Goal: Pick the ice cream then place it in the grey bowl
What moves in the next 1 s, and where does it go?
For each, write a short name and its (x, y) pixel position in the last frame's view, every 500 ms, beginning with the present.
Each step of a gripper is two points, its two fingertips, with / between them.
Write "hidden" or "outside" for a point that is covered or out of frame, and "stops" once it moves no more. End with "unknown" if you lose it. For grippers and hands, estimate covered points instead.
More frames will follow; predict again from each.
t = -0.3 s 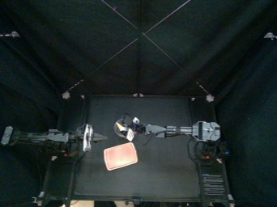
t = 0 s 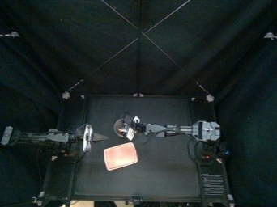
right gripper: (121, 135)/(126, 123) (128, 131)/(131, 119) (148, 144)/(150, 131)

